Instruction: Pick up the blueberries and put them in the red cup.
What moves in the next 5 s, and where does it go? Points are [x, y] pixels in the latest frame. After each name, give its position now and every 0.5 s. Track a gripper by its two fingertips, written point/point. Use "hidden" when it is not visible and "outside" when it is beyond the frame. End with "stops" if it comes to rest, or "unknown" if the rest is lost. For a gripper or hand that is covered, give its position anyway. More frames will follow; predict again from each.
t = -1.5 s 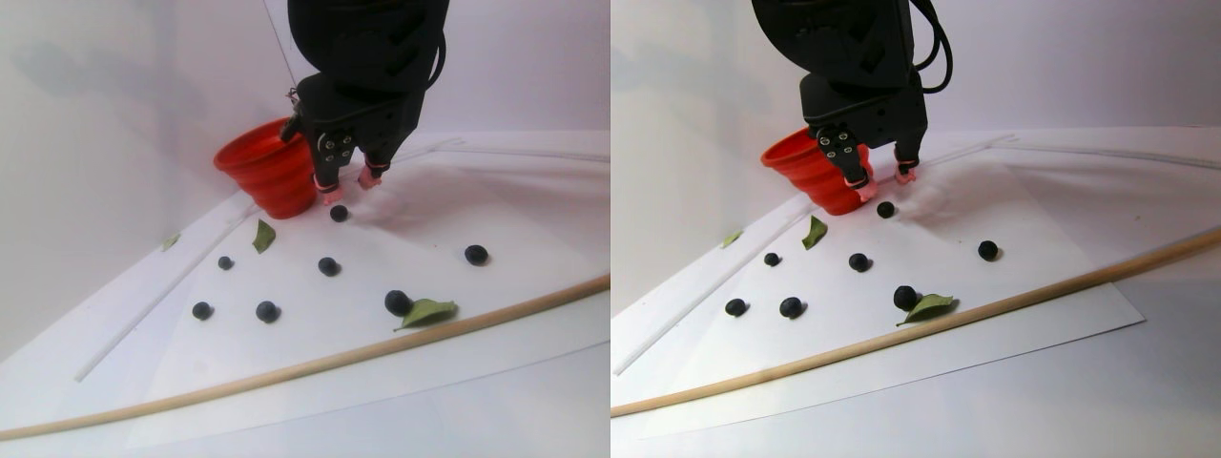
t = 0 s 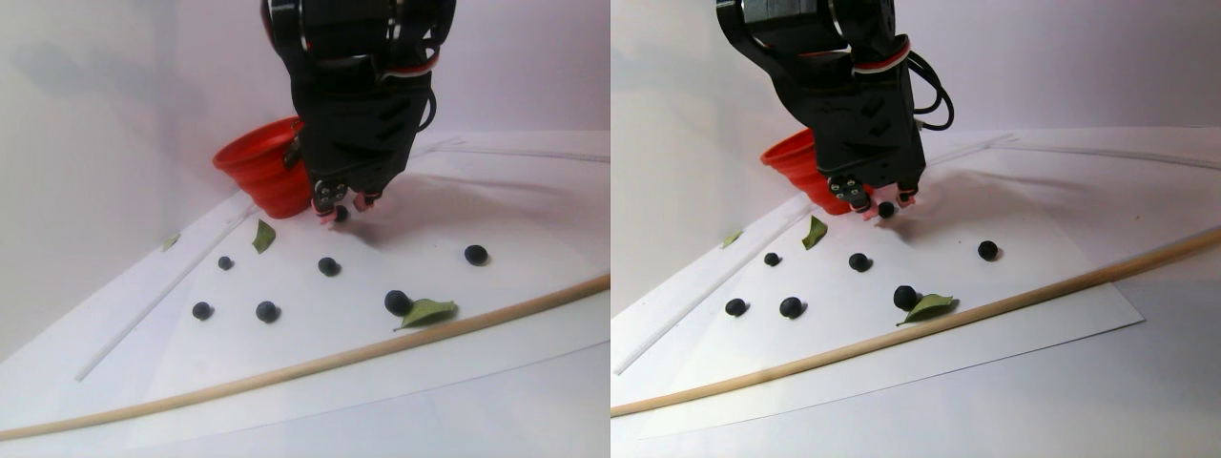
dark blueberry: [340, 214] [340, 214] [340, 214] [340, 214] [340, 214] [340, 210] [340, 204] [338, 197] [337, 185] [336, 174] [336, 162]
black gripper with pink fingertips: [328, 223]/[363, 208] [327, 224]/[360, 210] [325, 225]/[358, 212] [325, 225]/[357, 214] [326, 225]/[355, 212] [326, 221]/[355, 208] [326, 214]/[355, 202] [322, 206]/[353, 195] [321, 195]/[352, 183] [320, 183]/[350, 172] [319, 172]/[349, 160]

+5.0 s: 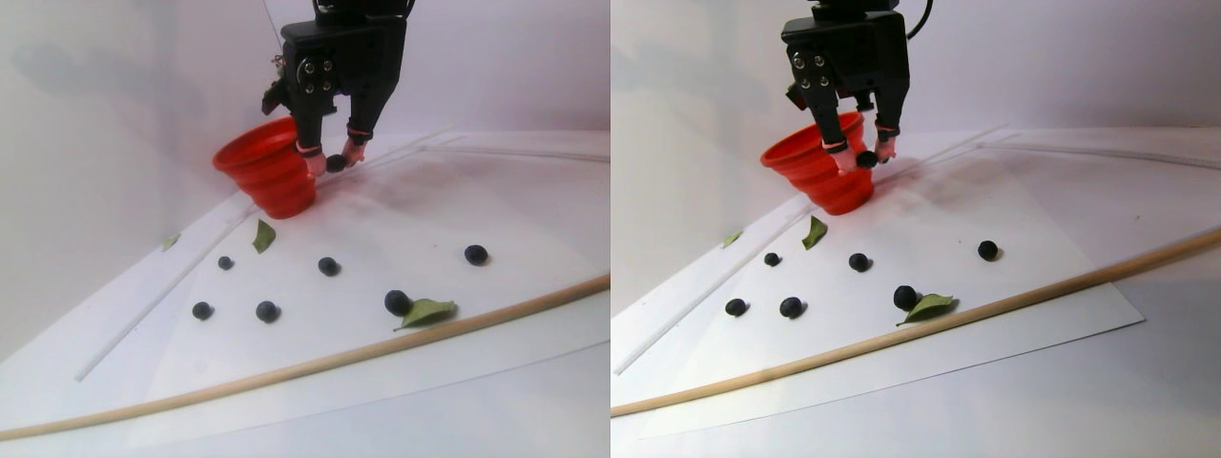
dark blueberry: [336, 162] [321, 138] [297, 117] [279, 112] [273, 116] hidden hidden hidden hidden hidden hidden
black gripper with pink fingertips: [319, 172]/[349, 160] [304, 147]/[335, 136] [280, 124]/[313, 115] [261, 120]/[294, 112] [253, 127]/[288, 118] [249, 126]/[284, 119] [246, 112]/[282, 105] [240, 111]/[278, 103] [229, 130]/[273, 118] [231, 156]/[276, 140] [242, 186]/[285, 166]

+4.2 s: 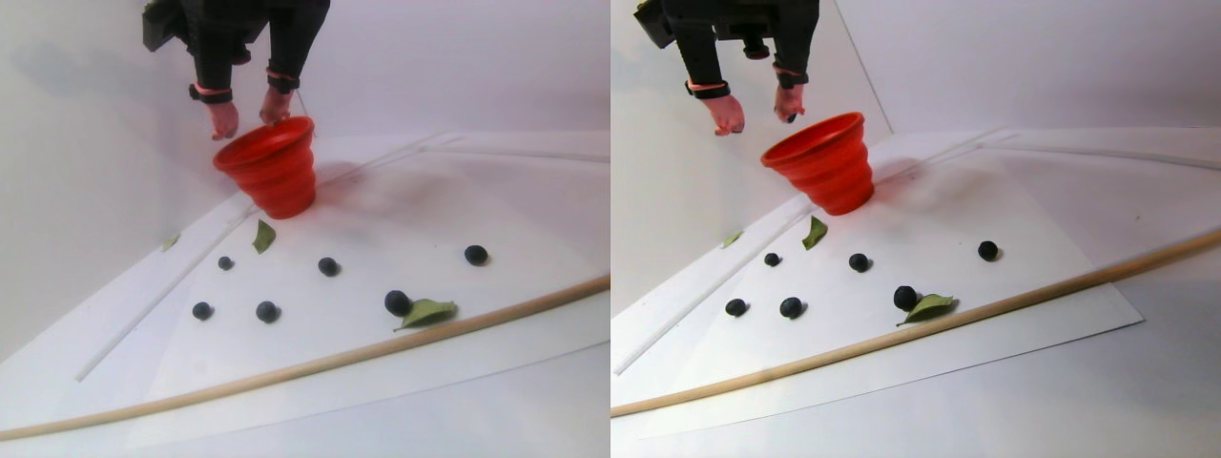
black gripper with pink fingertips: [225, 137]/[271, 124] [235, 168]/[280, 150] [246, 198]/[288, 177] [263, 223]/[302, 196] [279, 235]/[315, 207] [291, 250]/[324, 221] [301, 268]/[333, 237] [308, 278]/[338, 247] [312, 284]/[340, 253] stops

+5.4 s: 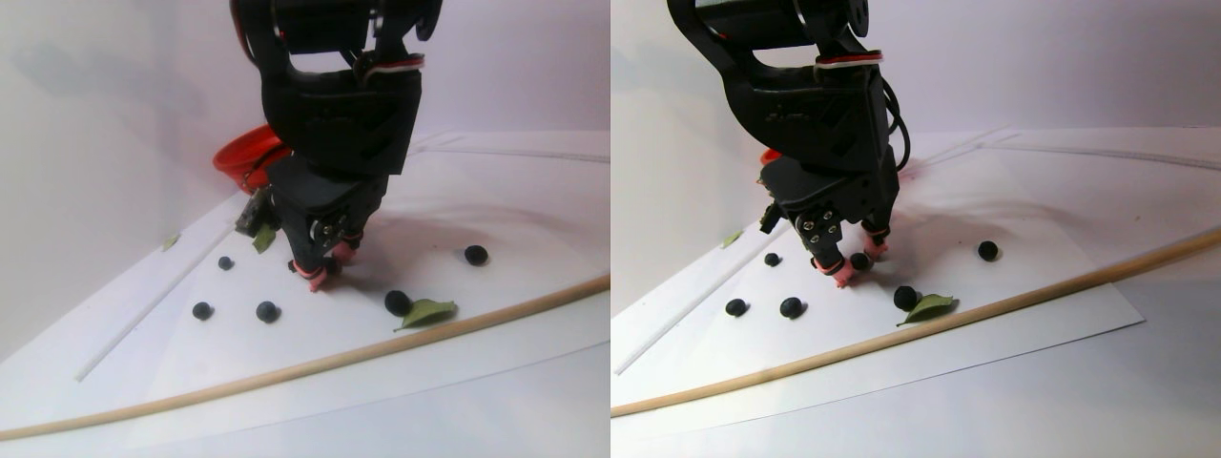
dark blueberry: [328, 265] [330, 263] [323, 244] [317, 225] [308, 212] [300, 198] [296, 174] [282, 151] [279, 141] [269, 128] hidden
black gripper with pink fingertips: [319, 286]/[340, 261] [321, 282]/[340, 260] [312, 261]/[334, 240] [303, 240]/[328, 221] [293, 225]/[320, 207] [282, 210]/[313, 193] [279, 185]/[311, 168] [265, 160]/[300, 147] [261, 151]/[296, 139] [254, 135]/[286, 126] [246, 127]/[280, 119]

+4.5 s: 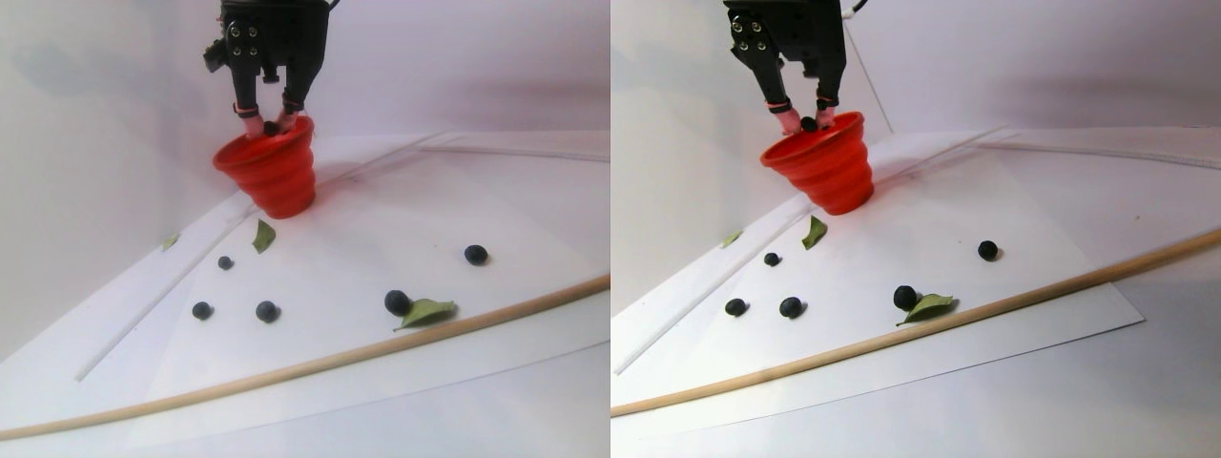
black gripper with pink fingertips: [254, 135]/[286, 126] [246, 127]/[280, 119] [238, 118]/[275, 113] [209, 125]/[250, 118] [192, 148]/[235, 139] [183, 177]/[228, 163] [183, 202]/[227, 186] [189, 225]/[229, 205] [195, 247]/[232, 225] [200, 261]/[235, 237] [205, 271]/[237, 245]

